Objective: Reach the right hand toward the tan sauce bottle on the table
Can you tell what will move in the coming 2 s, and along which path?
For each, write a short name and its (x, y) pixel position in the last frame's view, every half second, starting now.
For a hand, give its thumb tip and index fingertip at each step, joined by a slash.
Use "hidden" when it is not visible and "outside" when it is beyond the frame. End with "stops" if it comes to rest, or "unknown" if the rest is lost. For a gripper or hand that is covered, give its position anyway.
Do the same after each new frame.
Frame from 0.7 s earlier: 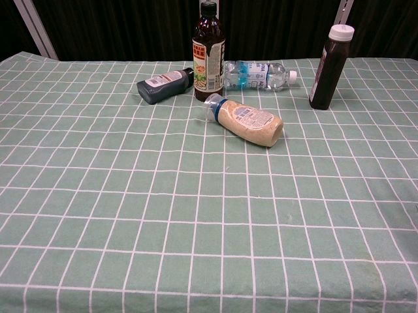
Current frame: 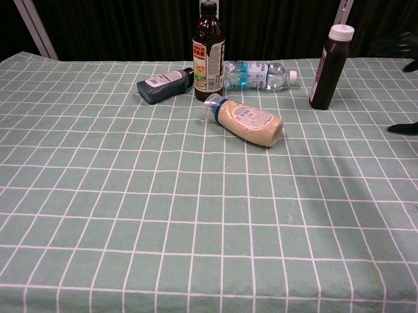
tan sauce bottle: (246, 121) (246, 121) (234, 121) (192, 101) (155, 70)
right robot hand: (388, 129)/(370, 46) (241, 142)/(234, 79) (220, 142)/(211, 89) (176, 118)/(152, 59) (138, 95)/(98, 13)

